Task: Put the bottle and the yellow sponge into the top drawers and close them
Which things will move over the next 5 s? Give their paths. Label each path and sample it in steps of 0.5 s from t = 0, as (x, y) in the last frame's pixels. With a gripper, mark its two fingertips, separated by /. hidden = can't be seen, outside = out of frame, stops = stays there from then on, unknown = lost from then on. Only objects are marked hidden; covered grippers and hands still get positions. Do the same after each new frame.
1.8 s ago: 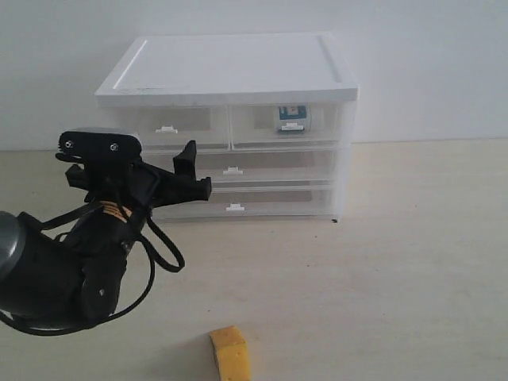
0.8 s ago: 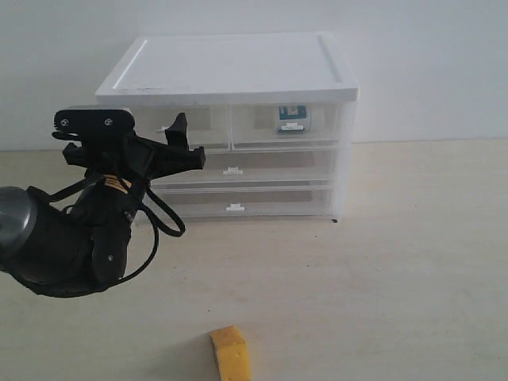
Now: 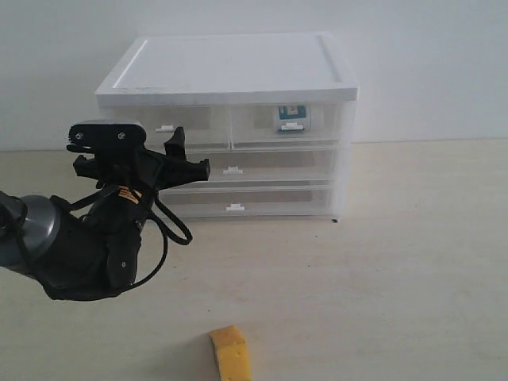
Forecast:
small clear plastic drawer: (174, 121) (174, 121) (165, 131) (159, 144) (153, 151) (151, 157) stops
robot's left gripper: (141, 132)/(181, 133) (156, 132)/(178, 133) (147, 145)/(170, 146) (144, 170)/(169, 170) (136, 178)/(162, 178) (119, 176)/(175, 176) (123, 211)/(185, 218) (215, 272)/(270, 312) (170, 321)/(230, 350) (189, 334)/(259, 363) (196, 324)/(267, 341)

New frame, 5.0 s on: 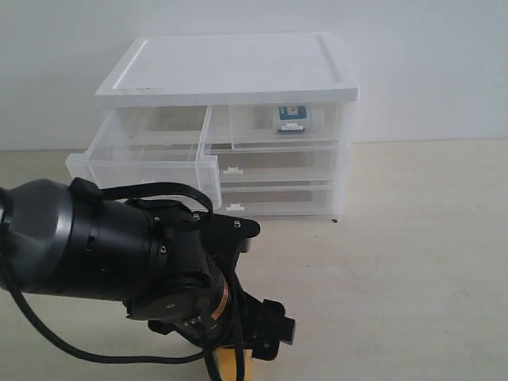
yellow sponge wedge: (231, 355) (231, 355) (227, 356) (226, 350) (231, 313) (236, 276) (231, 234) (182, 174) (136, 143) (143, 142) (159, 161)
robot's left gripper: (196, 324)/(267, 341) (197, 326)/(257, 340) (190, 335)/(250, 350) (202, 339)/(237, 348) (203, 338)/(233, 351) (243, 288)/(271, 310) (235, 207)/(251, 234) (181, 153)/(183, 181) (128, 112)/(123, 140) (151, 122)/(144, 148) (163, 98)/(156, 137)

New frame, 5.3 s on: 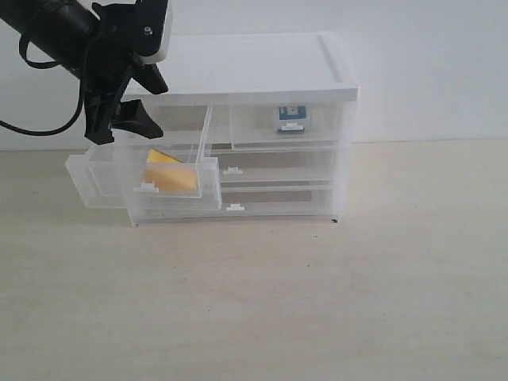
yellow sponge wedge: (169, 172) (169, 172) (169, 172) (169, 172) (169, 171) (173, 163) (177, 153) (180, 143) (181, 135) (182, 133) (183, 127)
small clear plastic drawer: (151, 159) (151, 159) (151, 159) (151, 159) (151, 157) (156, 151) (163, 144) (167, 137) (169, 131) (169, 130) (172, 125)
robot's left gripper: (163, 92)/(157, 134) (137, 117)/(136, 120) (140, 111)/(127, 150) (147, 142)/(135, 178) (140, 162)/(131, 186) (135, 175)/(134, 178) (144, 169)/(143, 172) (155, 137)/(155, 141) (156, 107)/(156, 144) (135, 135)/(135, 140) (158, 129)/(159, 132)

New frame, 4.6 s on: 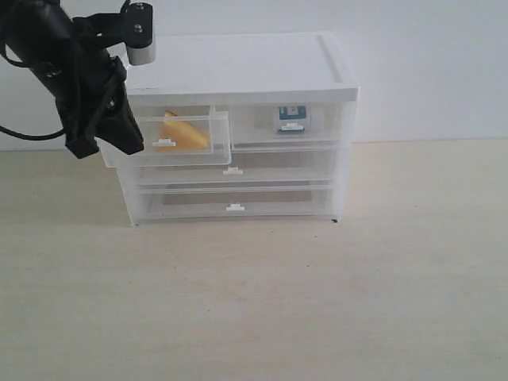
yellow sponge wedge: (182, 133) (183, 126) stops
small clear plastic drawer: (169, 130) (172, 123) stops
robot's left gripper: (137, 145)/(137, 148) (161, 115)/(162, 118) (162, 117)/(163, 120) (108, 100)/(110, 101) (60, 83)/(63, 84) (17, 98)/(21, 99) outside outside outside outside outside

